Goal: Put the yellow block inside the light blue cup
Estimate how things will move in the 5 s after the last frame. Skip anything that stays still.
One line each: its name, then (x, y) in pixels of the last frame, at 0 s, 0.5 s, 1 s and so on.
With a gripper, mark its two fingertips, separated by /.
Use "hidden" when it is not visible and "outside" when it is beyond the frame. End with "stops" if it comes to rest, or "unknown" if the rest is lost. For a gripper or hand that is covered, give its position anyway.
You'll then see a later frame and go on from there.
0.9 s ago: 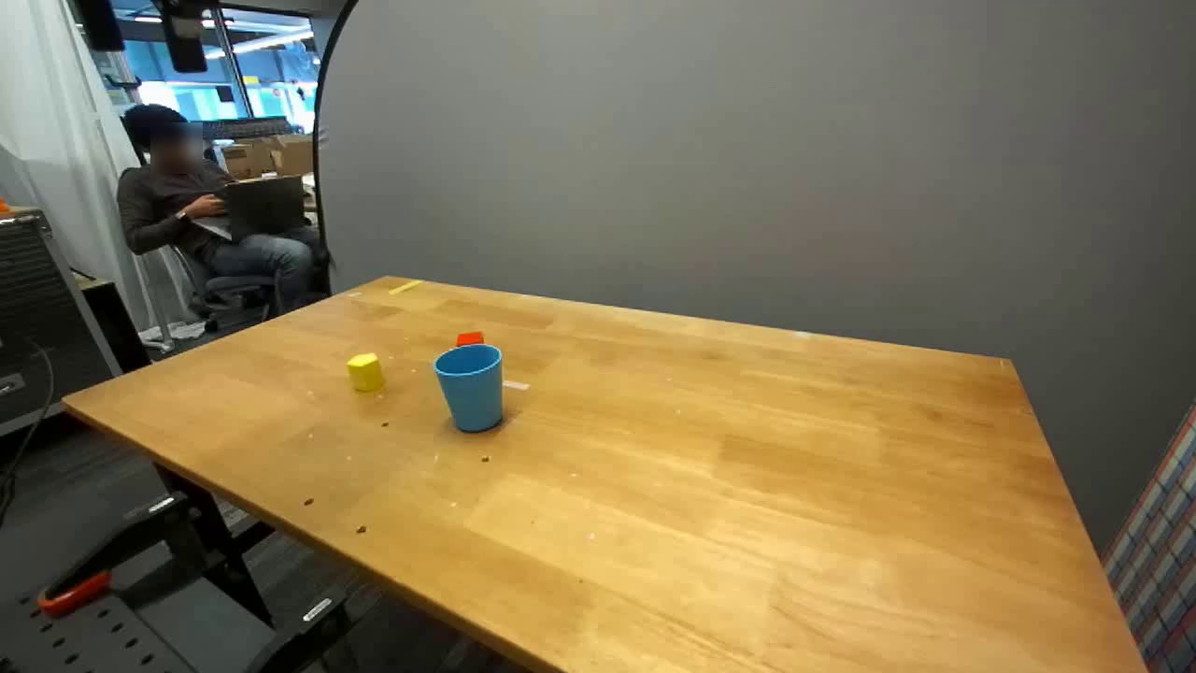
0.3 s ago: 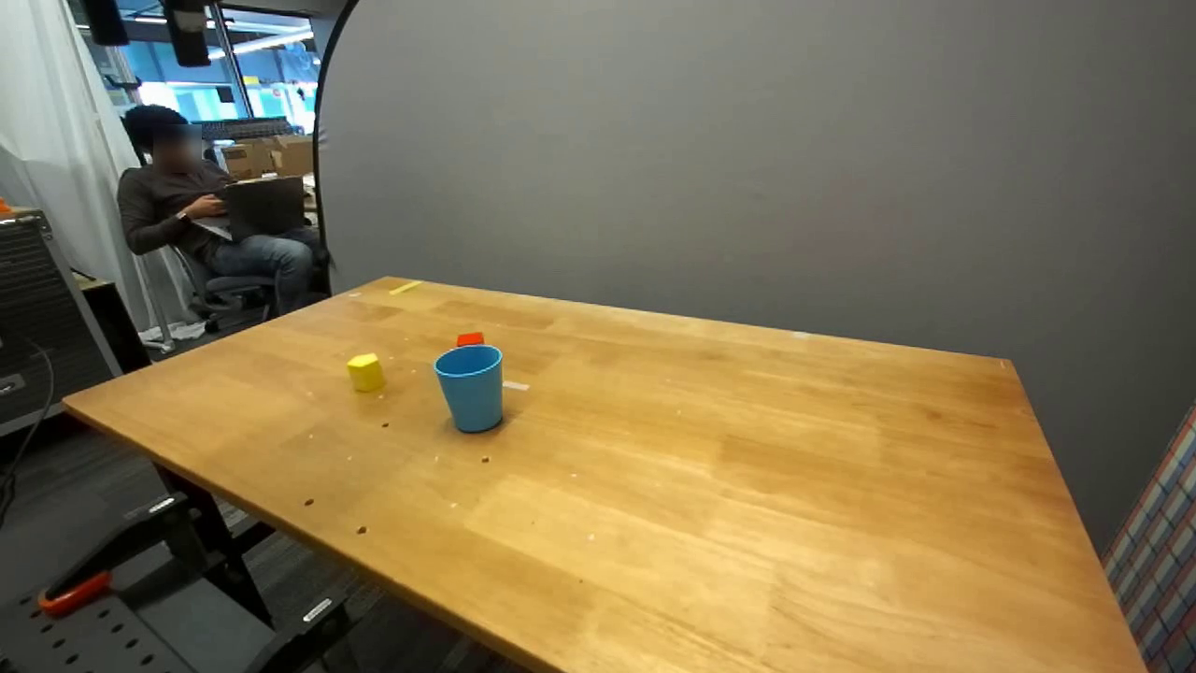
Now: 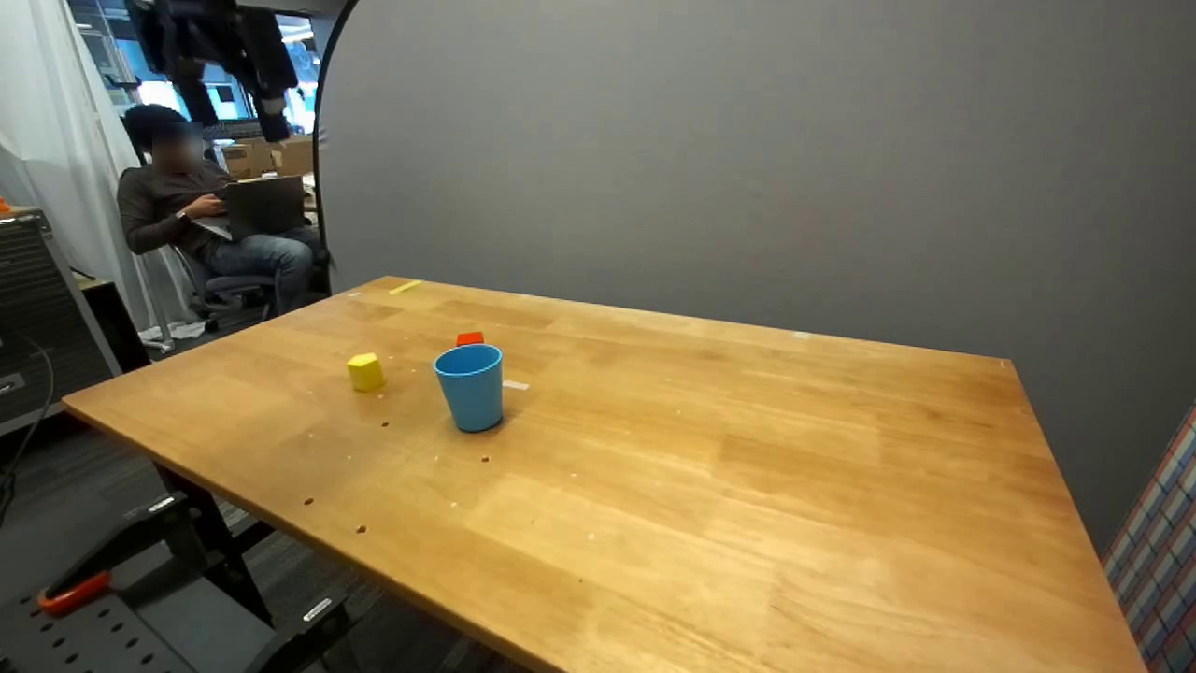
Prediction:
yellow block: (366, 372) (366, 372) (366, 372) (365, 370) (364, 368) (366, 370) (357, 365) (391, 274) (423, 255) (452, 299) (467, 319)
gripper: (278, 137)/(212, 126) (324, 265)/(268, 264) (374, 338)/(323, 342) (385, 366)/(337, 367) (386, 373)/(358, 374) (391, 374)/(368, 374) (380, 371)/(363, 370) (394, 280)/(379, 283) (481, 221)/(469, 226) (490, 300)/(479, 301) (493, 327)/(480, 325)

